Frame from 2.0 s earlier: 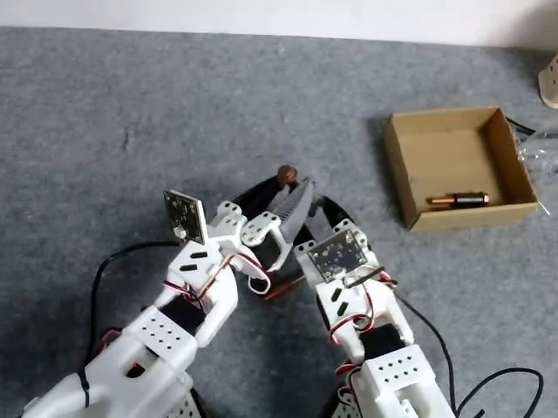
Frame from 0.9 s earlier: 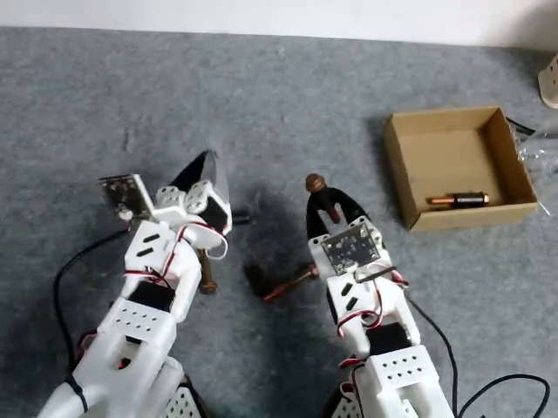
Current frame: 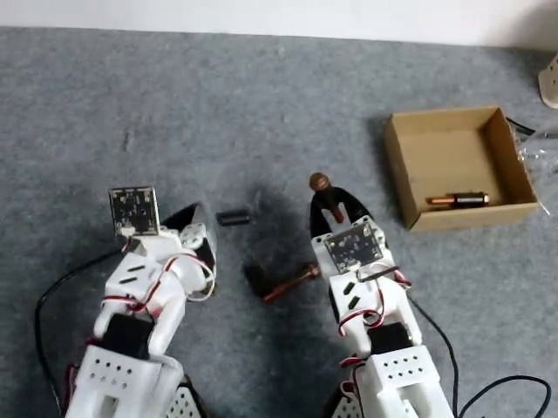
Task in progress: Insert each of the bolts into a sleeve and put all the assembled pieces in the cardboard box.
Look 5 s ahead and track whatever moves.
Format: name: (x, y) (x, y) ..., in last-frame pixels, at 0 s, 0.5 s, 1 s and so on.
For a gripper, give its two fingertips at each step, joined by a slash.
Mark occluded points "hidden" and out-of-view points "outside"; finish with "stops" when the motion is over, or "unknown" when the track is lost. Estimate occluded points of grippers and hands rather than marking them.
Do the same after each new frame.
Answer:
copper bolt: (329, 198) (336, 196) (361, 194) (417, 156) (428, 165) hidden hidden hidden hidden (428, 172) (428, 172)
black sleeve: (329, 197) (336, 196) (360, 194) (418, 150) (431, 157) hidden hidden hidden hidden (431, 165) (431, 165)
left gripper: (197, 203)/(203, 204) (194, 207)/(201, 209) (194, 201)/(201, 202) (194, 200)/(201, 201) (194, 199)/(201, 201) (194, 199)/(201, 201) (191, 199)/(198, 201) (176, 198)/(183, 199) (162, 196)/(168, 197) (153, 195)/(160, 196) (151, 194)/(162, 188)
right gripper: (315, 195)/(336, 187) (323, 193)/(343, 187) (350, 194)/(369, 191) (410, 151)/(428, 156) (423, 156)/(441, 163) (422, 157)/(445, 167) (409, 164)/(435, 175) (346, 210)/(371, 211) (283, 256)/(306, 248) (247, 283)/(267, 273) (256, 277)/(273, 267)

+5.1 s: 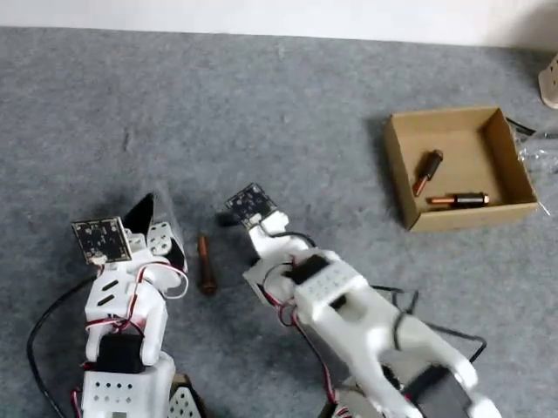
black sleeve: hidden (290, 259) (301, 256) (307, 255) (305, 250) (304, 248) (304, 248) (310, 251) (315, 252) (317, 252) (321, 251)
left gripper: (151, 193)/(163, 185) (159, 210)/(166, 210) (167, 215)/(179, 215) (171, 230)/(192, 233) (182, 255)/(208, 257) (190, 264)/(213, 265) (195, 265)/(211, 266) (192, 264)/(205, 265) (190, 264)/(203, 265) (190, 264)/(202, 265) (183, 255)/(194, 258)
right gripper: (258, 275)/(275, 266) (282, 260)/(299, 253) (292, 258)/(309, 251) (298, 257)/(316, 250) (296, 252)/(314, 245) (296, 251)/(313, 244) (296, 251)/(313, 244) (301, 253)/(319, 246) (306, 253)/(323, 246) (309, 253)/(326, 246) (312, 252)/(330, 246)

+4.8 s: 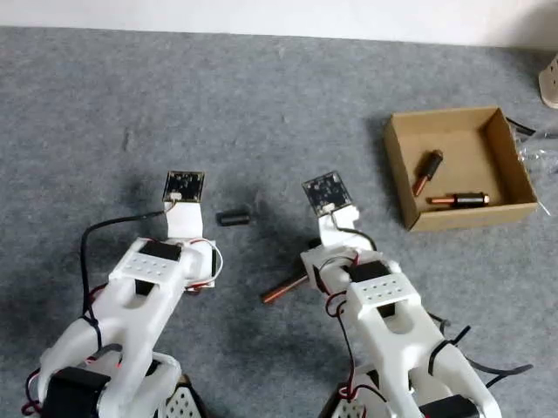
copper bolt: (195, 265) hidden hidden hidden (167, 233) (167, 233) (167, 233) (165, 232) (162, 231) (160, 230) (183, 228)
black sleeve: (317, 252) (326, 250) stops
left gripper: (189, 264)/(201, 265) (173, 242)/(183, 249) (160, 230)/(165, 241) (151, 214)/(161, 232) (137, 195)/(155, 212) (129, 209)/(151, 208) (132, 232)/(153, 236) (137, 232)/(153, 231) (142, 232)/(153, 225) (147, 232)/(155, 221) (171, 226)/(181, 218)
right gripper: (309, 253)/(326, 246) (317, 251)/(335, 245) stops

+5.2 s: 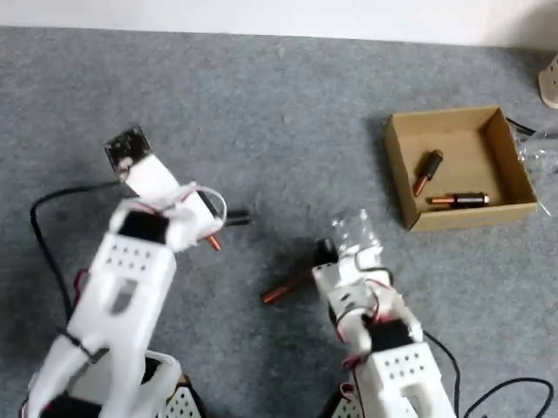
copper bolt: (200, 226) (199, 212) (212, 208) (227, 209) (222, 212) (209, 204) (227, 213) (231, 213) (235, 216) (244, 230) (260, 246)
black sleeve: (328, 253) (294, 253) (278, 259) (264, 263) (260, 257) (261, 255) (262, 254) (263, 254) stops
left gripper: (187, 222)/(197, 215) (191, 210)/(201, 203) (204, 204)/(216, 199) (219, 203)/(232, 199) (213, 205)/(226, 200) (199, 200)/(212, 193) (219, 209)/(232, 203) (222, 208)/(236, 202) (226, 210)/(240, 205) (235, 222)/(248, 217) (247, 237)/(262, 233)
right gripper: (317, 252)/(337, 246) (282, 254)/(301, 244) (265, 261)/(284, 249) (251, 264)/(269, 251) (247, 257)/(266, 244) (247, 255)/(266, 242) (249, 253)/(267, 240) (249, 253)/(267, 240) (250, 253)/(269, 238) (252, 253)/(271, 238) (256, 255)/(275, 240)

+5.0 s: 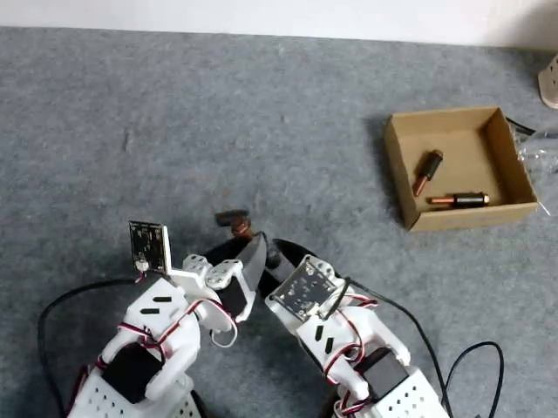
copper bolt: (260, 246) (276, 247) (300, 239) (332, 226) (357, 220) (376, 210) hidden hidden hidden hidden (455, 183)
black sleeve: (267, 255) (276, 248) (297, 237) (330, 224) (355, 218) (374, 209) hidden hidden hidden hidden (462, 182)
left gripper: (247, 237)/(262, 233) (214, 211)/(260, 209) (180, 190)/(210, 186) (166, 201)/(175, 199) (167, 214)/(173, 214) stops
right gripper: (256, 255)/(275, 240) (263, 247)/(282, 233) (282, 235)/(302, 222) (316, 221)/(336, 212) (342, 213)/(363, 207) (360, 207)/(383, 202) (411, 182)/(427, 189) (452, 171)/(458, 188) (424, 181)/(432, 194) (365, 194)/(380, 197) (305, 208)/(328, 200)

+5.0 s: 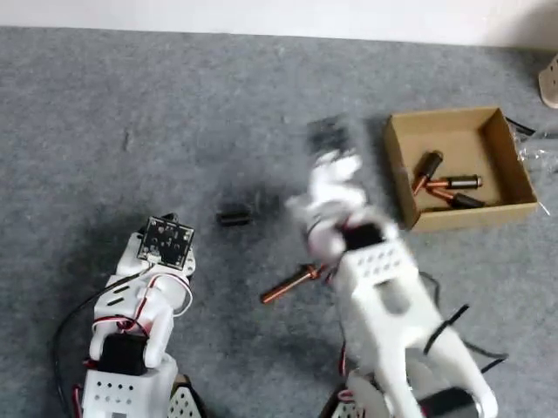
black sleeve: (233, 218) hidden hidden hidden hidden (315, 227) (375, 248) (383, 246) stops
left gripper: (167, 215)/(174, 215) (151, 215)/(159, 215) (138, 215)/(147, 215) (138, 215)/(147, 215) (138, 214)/(147, 215) (160, 215)/(167, 217) (222, 231)/(230, 237) (281, 268)/(289, 280) (285, 272)/(295, 289) (285, 272)/(294, 287) (279, 263)/(287, 276)
right gripper: (305, 208)/(328, 200) (262, 219)/(278, 204) (229, 227)/(240, 207) (233, 223)/(244, 205) (247, 220)/(259, 206) (307, 232)/(324, 225) (366, 254)/(385, 252) (372, 252)/(392, 251) stops

